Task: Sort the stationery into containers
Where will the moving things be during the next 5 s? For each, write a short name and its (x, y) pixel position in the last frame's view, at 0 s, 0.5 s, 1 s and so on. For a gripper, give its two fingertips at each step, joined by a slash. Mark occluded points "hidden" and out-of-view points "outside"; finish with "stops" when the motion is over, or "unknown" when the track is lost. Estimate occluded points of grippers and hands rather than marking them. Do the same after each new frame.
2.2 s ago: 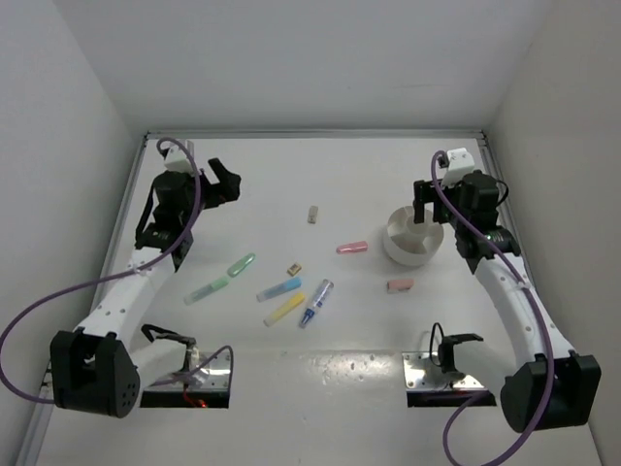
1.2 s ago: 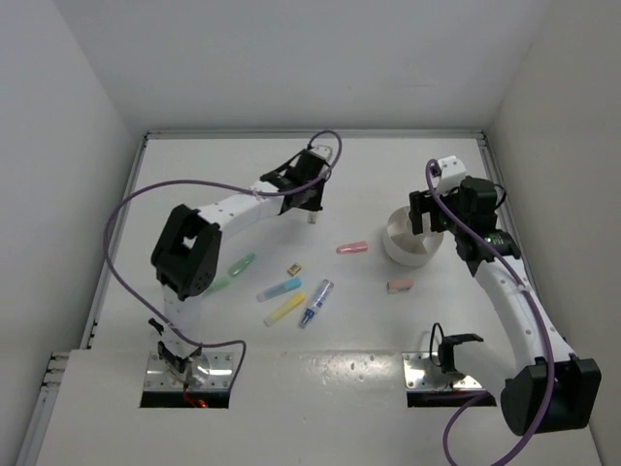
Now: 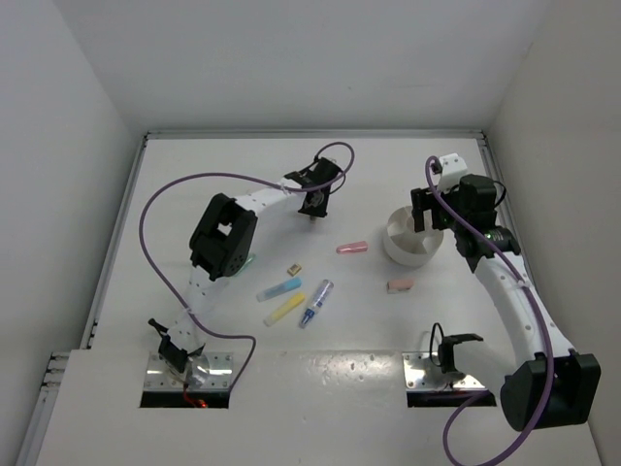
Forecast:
grey rectangular eraser: (312, 215) (312, 215) (334, 209) (377, 206) (397, 213) hidden hidden hidden hidden hidden hidden
robot's left gripper: (309, 211)/(316, 212) (307, 211)/(318, 213) (326, 214)/(328, 215) (385, 200)/(387, 201) (401, 208)/(403, 209) (403, 211)/(411, 214) (381, 200)/(381, 200) (271, 249)/(298, 243) (280, 271)/(302, 263) (293, 264)/(309, 256) (294, 268)/(306, 264)
robot's right gripper: (414, 211)/(448, 202) (415, 211)/(448, 202) (432, 207)/(433, 206) stops

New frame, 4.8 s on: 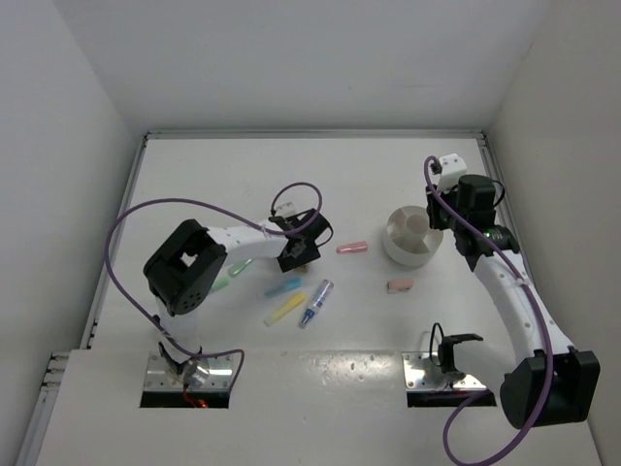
small tan eraser: (302, 268) (301, 269) (345, 239) (380, 229) (397, 224) (398, 229) stops
robot's left gripper: (292, 265)/(310, 258) (295, 267)/(306, 265) (353, 222)/(363, 223) (388, 217)/(397, 219) (394, 215)/(402, 216) (398, 213)/(408, 215) (398, 209)/(398, 209) (333, 217)/(357, 205) (344, 225)/(358, 229) (345, 236)/(356, 254) (353, 237)/(360, 251)

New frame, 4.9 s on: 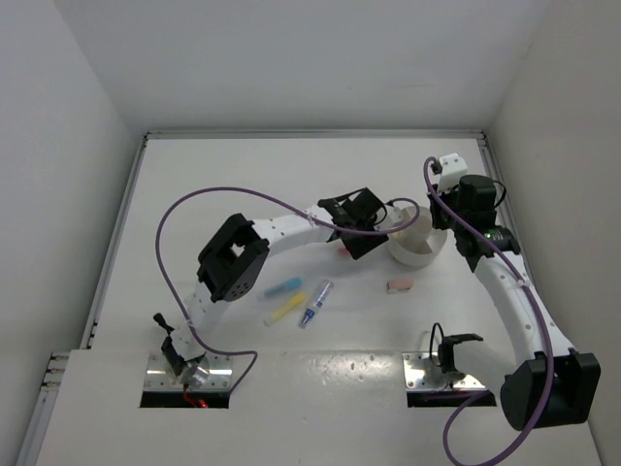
pink translucent correction tape: (353, 249) (354, 248) (354, 248) (343, 242) (364, 207) (402, 218) (416, 227) stops
robot's left gripper: (353, 237)/(362, 252) (350, 239)/(358, 253) (354, 242)/(358, 249) (353, 240)/(357, 245) (360, 200)/(365, 204) (402, 218)/(405, 221) (417, 223)/(419, 226) stops

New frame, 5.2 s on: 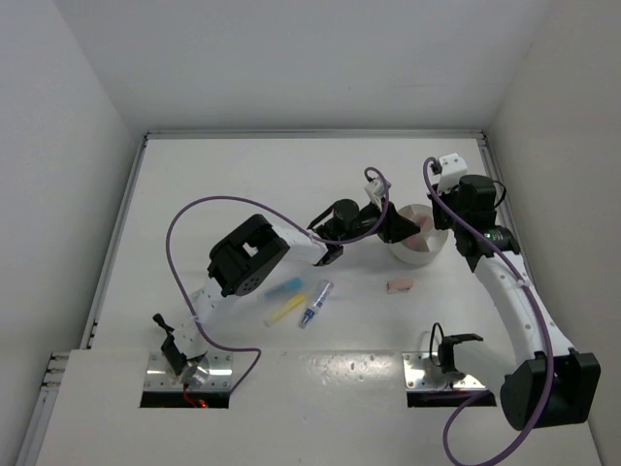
green translucent correction tape: hidden hidden (241, 264) hidden (241, 264) (241, 264) (244, 264) (248, 260) (334, 244) (390, 230) (417, 226)
robot's left gripper: (413, 224)/(418, 228) (414, 224)/(417, 227) (388, 195)/(404, 203) (259, 254)/(278, 249) (231, 252)/(256, 249) (236, 256)/(255, 257) (245, 255)/(253, 255) (246, 247)/(252, 247) (335, 223)/(340, 225) (393, 211)/(397, 212) (420, 204)/(423, 207)
robot's right gripper: (436, 206)/(436, 206) (436, 206)/(436, 206) (411, 217)/(439, 205) (398, 238)/(409, 229) (397, 239)/(409, 228) (397, 238)/(409, 228) (398, 237)/(410, 226) (398, 237)/(410, 226) (410, 224)/(410, 224) (435, 205)/(435, 205) (441, 199)/(441, 199)

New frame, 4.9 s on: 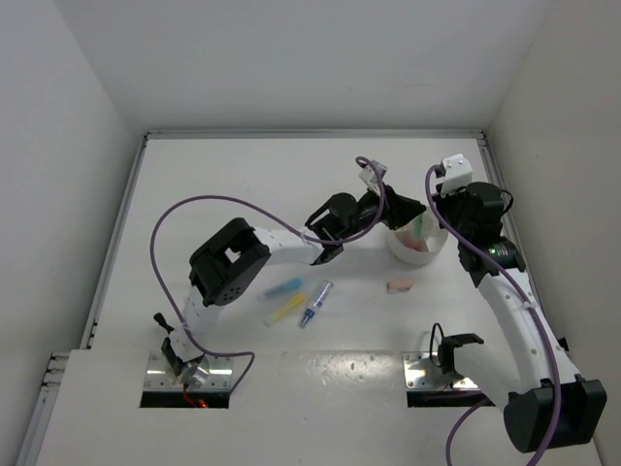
green translucent correction tape: (418, 224) (413, 234) (411, 234) (407, 236) (407, 236) (407, 236) hidden (407, 236) stops
robot's left gripper: (420, 203)/(423, 205) (415, 215)/(419, 218) (414, 214)/(418, 217) (410, 213)/(419, 219) (375, 182)/(375, 182) (210, 259)/(240, 239) (153, 260)/(176, 227) (130, 266)/(150, 231) (131, 265)/(151, 230) stops
robot's right gripper: (441, 199)/(441, 199) (441, 199)/(441, 199) (441, 199)/(441, 199) (441, 199)/(441, 199) (408, 218)/(435, 203) (343, 247)/(346, 226) (273, 287)/(271, 266) (267, 299)/(262, 279) (269, 298)/(265, 283) (274, 304)/(271, 297) (279, 288)/(278, 282)

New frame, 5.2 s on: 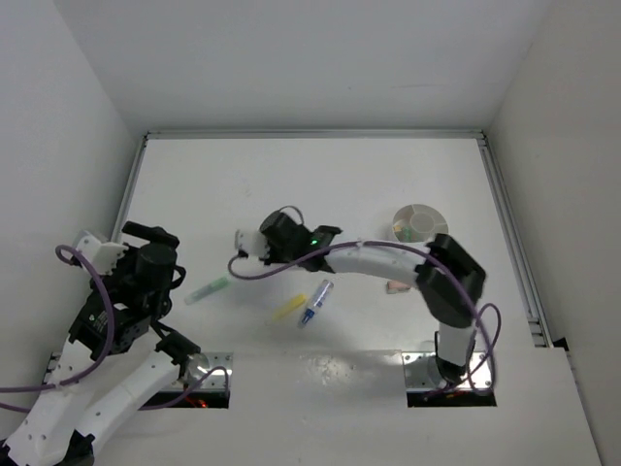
robot's left gripper: (138, 260)/(160, 227) (230, 239)/(240, 237) (243, 238)/(254, 238) (244, 239)/(256, 240) (244, 239)/(256, 239) (244, 239)/(256, 239) (244, 239)/(256, 239) (244, 239)/(256, 239) (241, 238)/(253, 238) (194, 237)/(227, 224) (169, 266)/(194, 239)
robot's right gripper: (287, 246)/(287, 240) (398, 172)/(405, 169) (443, 187)/(450, 187) (436, 181)/(443, 182) (435, 183)/(441, 183) (432, 189)/(438, 189) (428, 190)/(434, 191) (420, 191)/(436, 193) (419, 169)/(443, 168) (330, 270)/(327, 253) (287, 305)/(277, 283)

